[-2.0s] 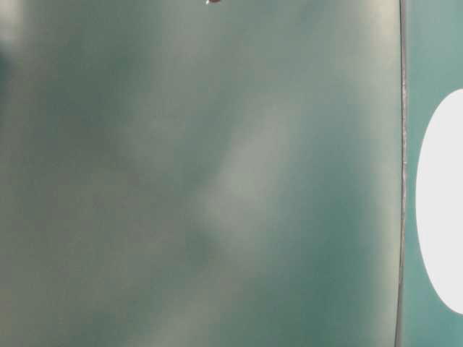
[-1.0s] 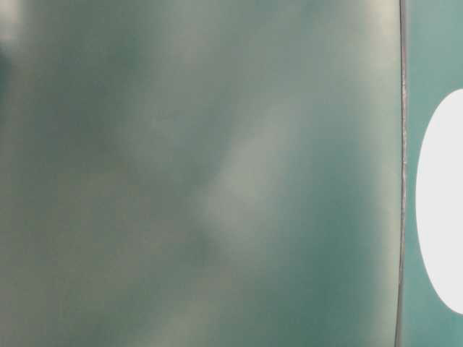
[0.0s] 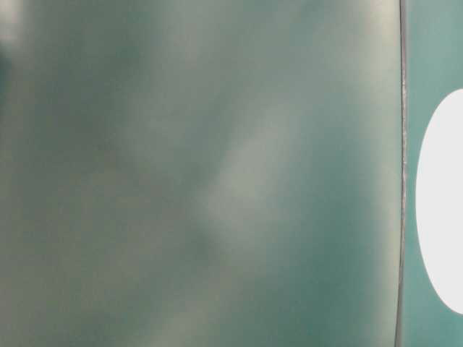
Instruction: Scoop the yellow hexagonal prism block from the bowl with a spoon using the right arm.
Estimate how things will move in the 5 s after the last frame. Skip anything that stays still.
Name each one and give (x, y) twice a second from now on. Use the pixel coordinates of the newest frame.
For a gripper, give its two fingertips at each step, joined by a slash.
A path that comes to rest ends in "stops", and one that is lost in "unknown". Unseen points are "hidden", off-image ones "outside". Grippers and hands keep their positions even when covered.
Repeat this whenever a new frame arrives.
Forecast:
red plastic spoon: hidden hidden hidden hidden hidden hidden hidden hidden (409, 74) (417, 85) (429, 103)
black robot gripper: outside outside outside outside outside outside outside outside (367, 48)/(370, 40) (388, 69)/(391, 62) (420, 102)/(423, 95)

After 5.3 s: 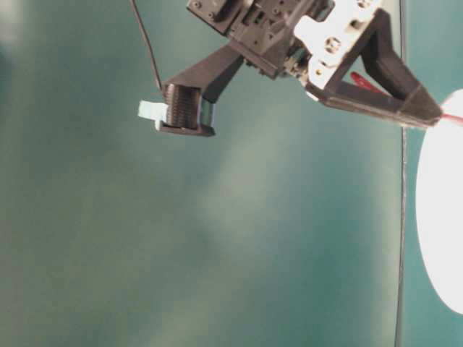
red plastic spoon: (435, 114) (436, 123) (437, 132) (435, 137) hidden hidden (457, 116) (457, 116) (455, 122) (439, 187) (377, 178)
yellow hexagonal prism block: hidden hidden hidden hidden hidden hidden hidden hidden hidden (457, 242) (391, 227)
black robot gripper: (438, 120)/(441, 114) (448, 136)/(451, 129) (456, 150)/(459, 144) (459, 158)/(462, 153) (462, 156)/(462, 150) (462, 161)/(462, 155) (462, 168)/(462, 162) (462, 168)/(462, 162) (462, 169)/(462, 164) (421, 173)/(425, 168) (355, 158)/(359, 152)

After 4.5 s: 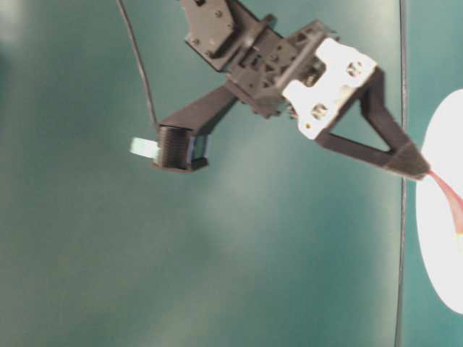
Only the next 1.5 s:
red plastic spoon: (443, 188) (380, 179) (318, 170) (256, 160)
yellow hexagonal prism block: (460, 243) (394, 227) (329, 212) (264, 197)
black robot gripper: (425, 174)/(428, 168) (358, 159)/(363, 153) (292, 143)/(297, 137) (227, 128)/(232, 121)

